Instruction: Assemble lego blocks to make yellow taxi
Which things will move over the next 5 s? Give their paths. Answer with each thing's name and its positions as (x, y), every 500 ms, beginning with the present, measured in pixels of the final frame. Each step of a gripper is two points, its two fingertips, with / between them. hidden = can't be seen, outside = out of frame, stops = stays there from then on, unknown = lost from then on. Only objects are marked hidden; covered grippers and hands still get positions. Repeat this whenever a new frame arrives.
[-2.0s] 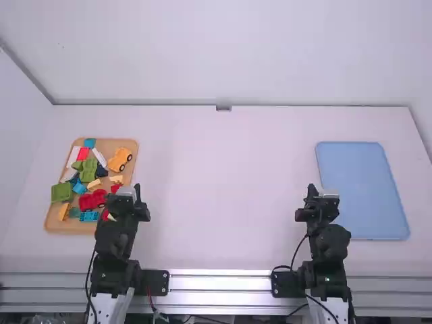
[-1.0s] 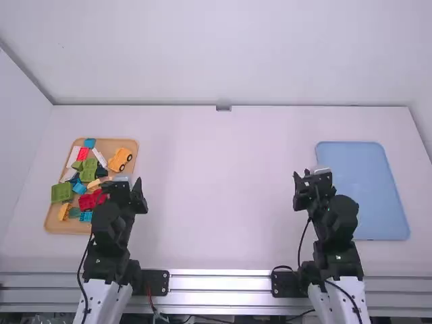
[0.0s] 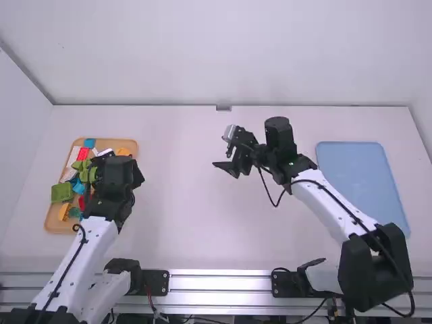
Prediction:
yellow wheeled car base: (119, 159) (119, 159) (119, 159) (119, 159) (119, 159) (119, 159) (119, 159) (119, 159) (119, 159) (119, 159) (152, 164)
robot's left gripper: (105, 179)/(129, 167) (63, 176)/(89, 154) (66, 169)/(93, 152) (89, 141)/(117, 138) (105, 151)/(126, 158) (108, 155)/(122, 163) (109, 156)/(124, 164) (108, 161)/(126, 169) (108, 159)/(127, 169) (110, 164)/(120, 169) (111, 157)/(123, 161)
robot's right gripper: (213, 163)/(221, 139) (199, 167)/(203, 139) (197, 163)/(202, 135) (203, 155)/(212, 130) (207, 156)/(217, 132) (210, 154)/(220, 130) (211, 150)/(223, 126) (213, 148)/(224, 123) (214, 147)/(226, 122) stops

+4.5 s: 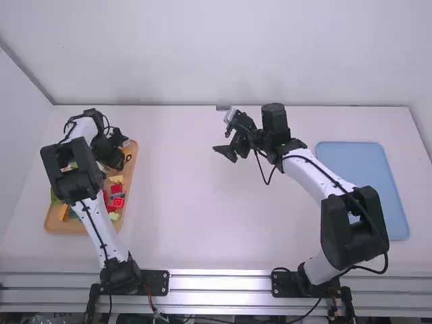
yellow wheeled car base: (119, 159) (152, 164) (185, 169) (208, 183) (215, 192) stops
robot's left gripper: (110, 164)/(120, 169) (111, 157)/(123, 161) (165, 157)/(174, 168) (205, 182)/(209, 196) (208, 187)/(209, 200) (207, 183)/(208, 206) (198, 176)/(203, 199) (146, 145)/(169, 160) (84, 183)/(111, 163) (89, 194)/(111, 169) (108, 172)/(126, 159)
robot's right gripper: (214, 147)/(226, 123) (214, 145)/(226, 120) (218, 146)/(230, 122) (238, 143)/(249, 121) (236, 162)/(242, 134) (234, 163)/(239, 134) (226, 164)/(229, 133) (214, 160)/(218, 129) (199, 158)/(203, 128) stops

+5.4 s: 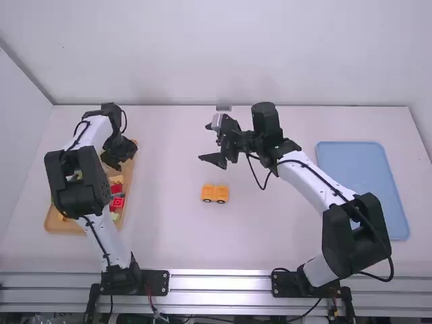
small red brick: (116, 188) (116, 188) (115, 189) (109, 191) (105, 192) stops
thin gray-blue brick: (117, 196) (117, 196) (117, 196) (112, 197) (108, 199) stops
robot's left gripper: (119, 170)/(130, 159) (122, 183)/(131, 167) (121, 183)/(128, 166) (113, 190)/(118, 170) (120, 190)/(124, 171) (121, 189)/(123, 169) (122, 186)/(124, 174) (121, 184)/(122, 178) (121, 182)/(122, 178) (120, 185)/(123, 176) (122, 185)/(126, 175)

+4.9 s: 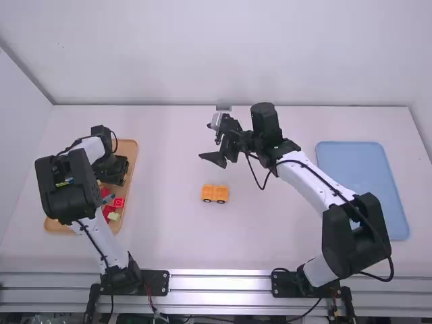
small yellow brick: (120, 178) (121, 178) (121, 178) hidden (191, 141) hidden hidden hidden hidden (210, 150) (211, 150)
robot's left gripper: (122, 185)/(125, 175) (125, 181)/(127, 175) (125, 180)/(126, 176) (119, 169)/(121, 165) (146, 133)/(151, 132) (201, 152)/(205, 156) (204, 149)/(208, 153) (204, 152)/(208, 156) (207, 151)/(211, 155) (210, 148)/(214, 151) (210, 146)/(215, 149)
robot's right gripper: (200, 155)/(207, 127) (200, 154)/(207, 126) (200, 154)/(207, 126) (200, 155)/(208, 127) (214, 148)/(223, 125) (228, 149)/(231, 133) (213, 154)/(218, 141) (208, 153)/(215, 141) (204, 153)/(211, 142) (206, 149)/(211, 142) (208, 145)/(212, 140)

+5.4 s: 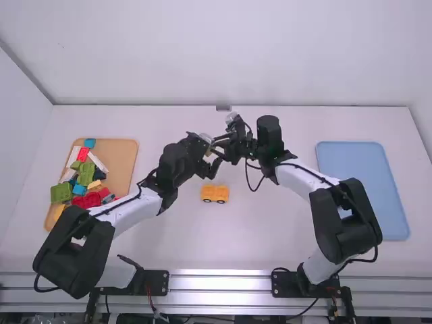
small yellow brick: (211, 150) (219, 153) (214, 158) (209, 163) (206, 163) (205, 161) (203, 159) hidden hidden hidden hidden
robot's left gripper: (203, 140)/(223, 155) (203, 147)/(223, 162) (205, 153)/(209, 177) (208, 159)/(207, 178) (208, 161)/(208, 175) (209, 164)/(210, 170) (206, 161)/(208, 166) (188, 169)/(194, 171) (180, 187)/(187, 187) (183, 184)/(191, 183) (183, 196)/(187, 190)
robot's right gripper: (207, 146)/(211, 142) (216, 149)/(219, 144) (215, 158)/(215, 151) (205, 166)/(204, 158) (205, 164)/(204, 156) (203, 166)/(202, 158) (209, 163)/(211, 137) (231, 140)/(250, 125) (232, 136)/(252, 122) stops

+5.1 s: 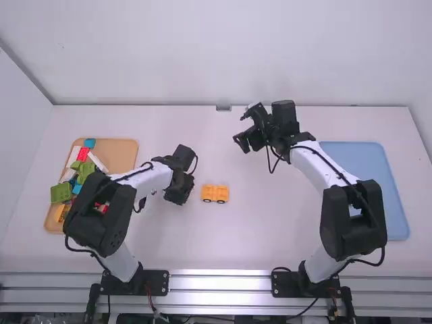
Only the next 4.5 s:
robot's left gripper: (184, 198)/(187, 192) (187, 195)/(188, 188) (188, 198)/(190, 187) (188, 208)/(193, 183) (181, 188)/(195, 165) (170, 142)/(198, 148) (189, 157)/(192, 181) (182, 176)/(184, 200) (183, 181)/(184, 205) (185, 188)/(186, 204)
robot's right gripper: (234, 137)/(254, 123) (234, 137)/(254, 123) (234, 137)/(254, 123) (234, 137)/(254, 123) (234, 137)/(254, 123) (234, 137)/(254, 123) (234, 137)/(254, 123) (231, 138)/(251, 123) (222, 142)/(240, 125) (221, 142)/(239, 124)

